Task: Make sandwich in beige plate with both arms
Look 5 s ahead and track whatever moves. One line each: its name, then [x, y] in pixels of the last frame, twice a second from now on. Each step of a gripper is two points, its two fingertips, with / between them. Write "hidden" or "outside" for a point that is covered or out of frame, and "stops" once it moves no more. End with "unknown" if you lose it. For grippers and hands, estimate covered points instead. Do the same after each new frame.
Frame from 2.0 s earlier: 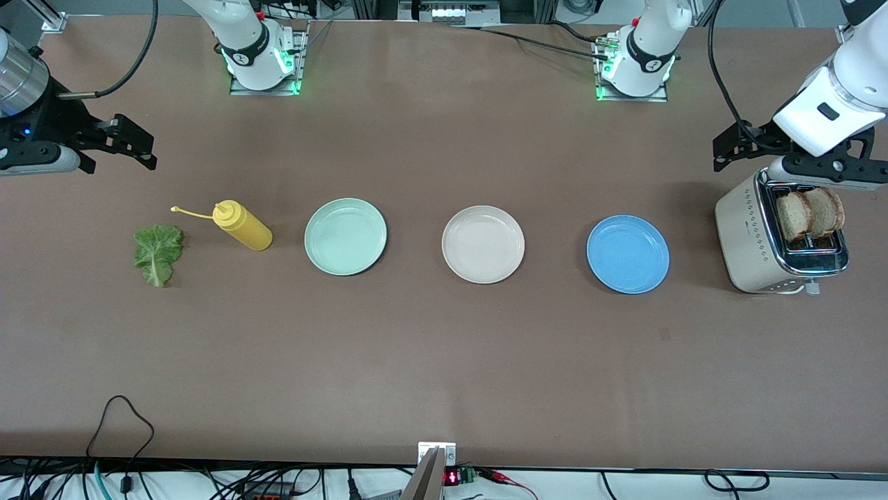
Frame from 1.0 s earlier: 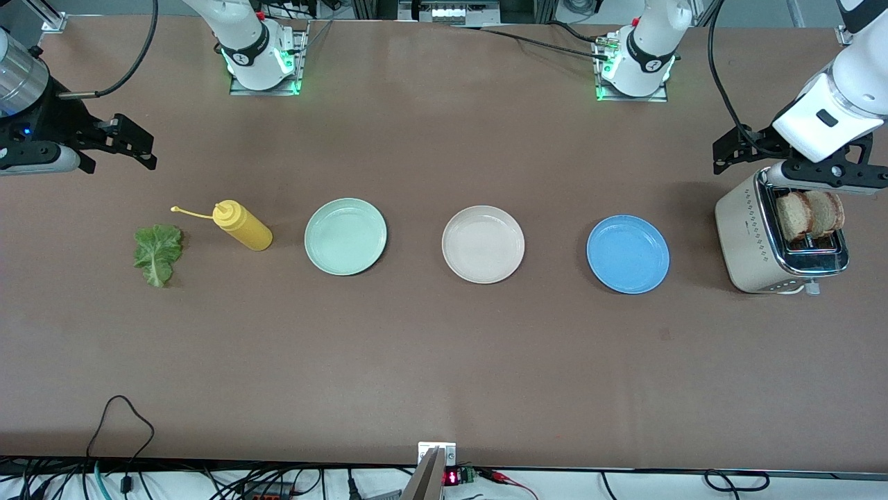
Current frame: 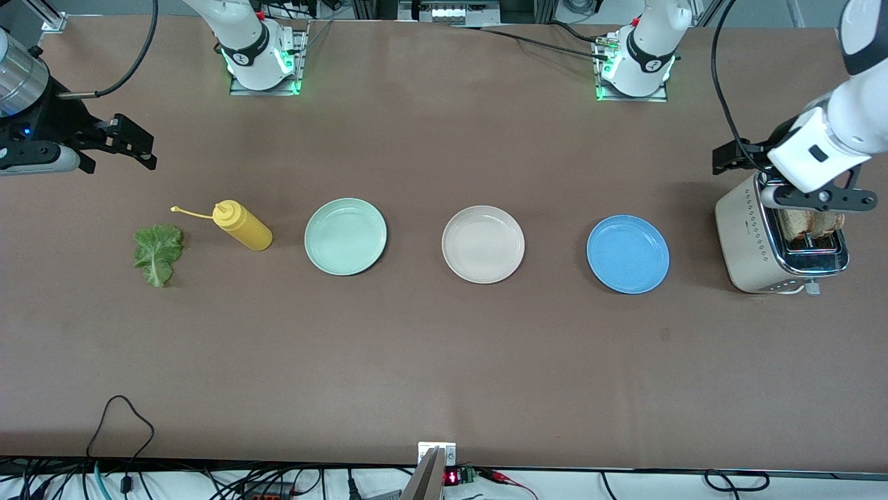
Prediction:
bread slice: [790, 218] [790, 218] [790, 218] [790, 218] [790, 218] [790, 218] [792, 213] [812, 188] [708, 192] [610, 202] [534, 221]
robot's left gripper: [716, 168]/[770, 172] [772, 166]/[829, 165] [800, 192]/[853, 193] [786, 211]/[834, 213] [784, 208]/[819, 210] [795, 208]/[800, 208] [802, 202]/[806, 202] [838, 162]/[843, 163] [729, 174]/[733, 176] [632, 176]/[635, 178] [545, 215]/[546, 217]

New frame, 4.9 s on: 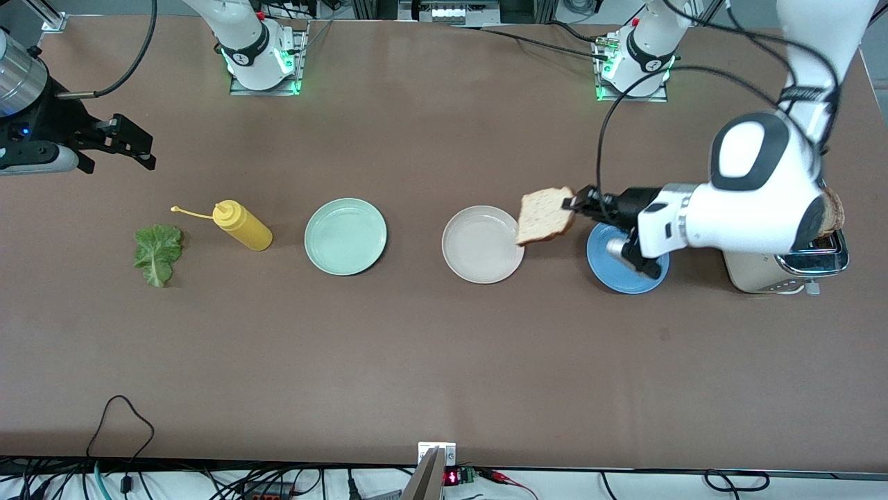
bread slice: [545, 215] [503, 237] [480, 240] [479, 237] [480, 236] [482, 240] stops
robot's left gripper: [563, 204]/[565, 206] [513, 234]/[514, 236] [495, 228]/[495, 229] [497, 227]/[498, 228] [494, 224]/[497, 229] [514, 219]/[524, 244] [550, 198]/[569, 226] [614, 176]/[646, 205] [689, 175]/[738, 198] [719, 187]/[775, 203] [717, 171]/[773, 183]
robot's right gripper: [94, 169]/[151, 166] [94, 169]/[151, 166] [94, 169]/[151, 166] [94, 169]/[151, 166] [94, 169]/[151, 166] [91, 169]/[148, 166] [95, 167]/[151, 161] [97, 200]/[135, 172] [127, 236]/[146, 199] [186, 251]/[197, 214] [232, 249]/[240, 214]

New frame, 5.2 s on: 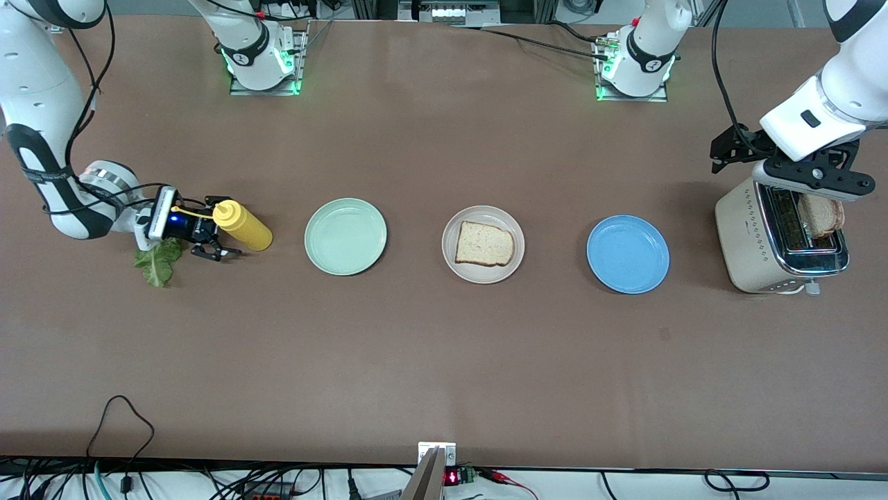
yellow mustard bottle: [243, 226] [244, 226] [240, 240] [240, 253] [266, 276] [324, 275] [382, 252] [423, 235] [427, 237] [413, 244] [367, 256]
robot's right gripper: [240, 250]/[248, 215] [255, 249]/[262, 215] [260, 252]/[264, 230] [258, 272]/[261, 252] [263, 292]/[267, 272] [300, 288]/[306, 268] [365, 270]/[369, 254] [409, 253]/[410, 240] [415, 256]/[415, 244] [407, 261]/[409, 248] [349, 270]/[356, 254]

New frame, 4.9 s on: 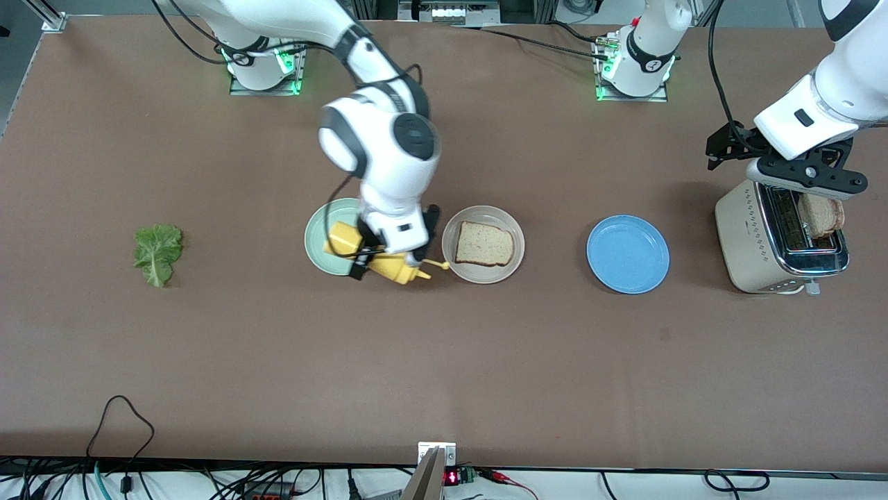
yellow mustard bottle: [375, 256] [318, 258] [257, 257] [247, 249] [246, 244] [246, 245] [241, 250] stops
robot's right gripper: [356, 270]/[363, 254] [300, 272]/[308, 253] [259, 271]/[265, 252] [259, 262]/[263, 244] [269, 256]/[272, 239] [263, 258]/[265, 241] [252, 270]/[258, 239] [219, 262]/[224, 225] [172, 253]/[176, 215] [121, 266]/[139, 232] [106, 277]/[137, 252]

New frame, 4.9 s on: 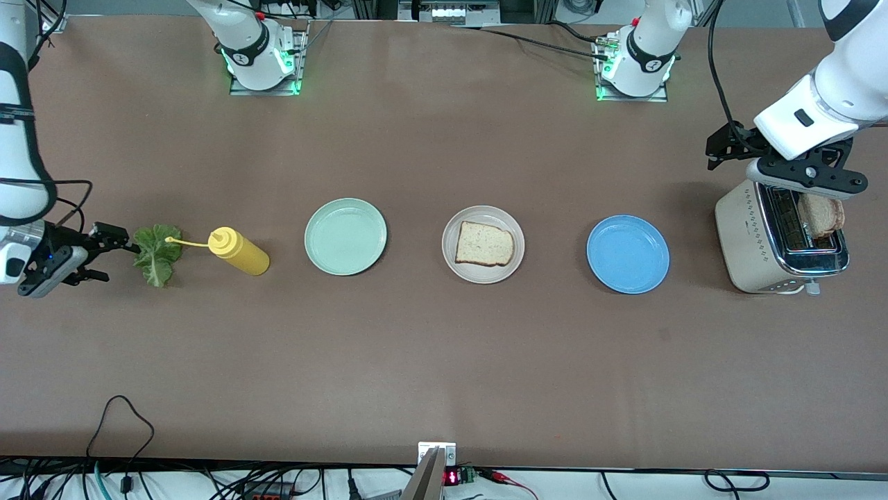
green lettuce leaf: [158, 254] [158, 254] [158, 254] [155, 255] [146, 256] hidden hidden hidden hidden [458, 254] [463, 252]
robot's right gripper: [107, 277]/[136, 251] [112, 283]/[150, 266] [130, 286]/[165, 271] [143, 285]/[164, 277] [147, 286]/[149, 285] [99, 285]/[101, 283] [119, 269]/[121, 267] [280, 254]/[281, 251] [421, 262]/[422, 260] [476, 269]/[477, 267] [485, 271]/[486, 269]

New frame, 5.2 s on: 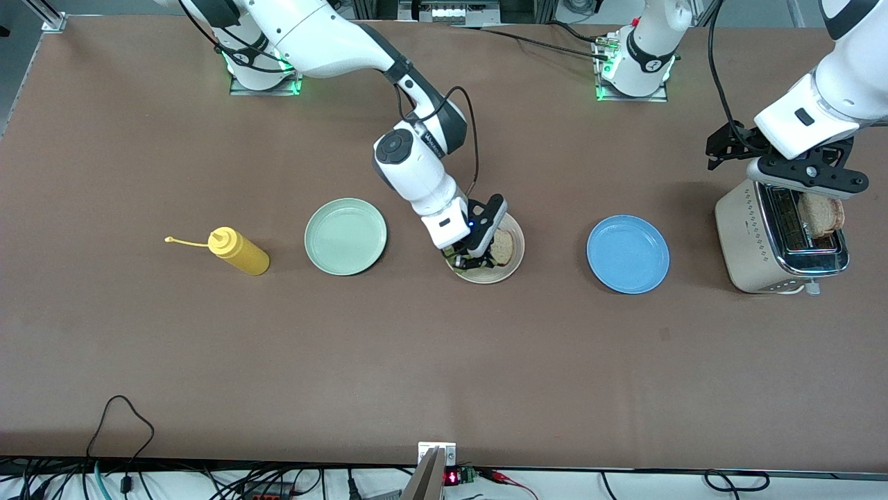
green lettuce leaf: [465, 251] [476, 249] [485, 255] stops
robot's left gripper: [712, 165]/[768, 177] [712, 165]/[768, 177] [712, 165]/[768, 177] [713, 166]/[769, 177] [734, 166]/[787, 172] [814, 200]/[864, 200] [821, 218]/[866, 224] [813, 208]/[837, 212] [822, 202]/[827, 203] [861, 179]/[868, 180] [811, 185]/[818, 188]
robot's right gripper: [490, 267]/[491, 265] [499, 260]/[500, 257] [482, 273]/[497, 247] [427, 275]/[458, 243] [333, 261]/[376, 238] [244, 258]/[292, 249] [149, 239]/[200, 240] [97, 194]/[149, 198] [94, 176]/[148, 179] stops

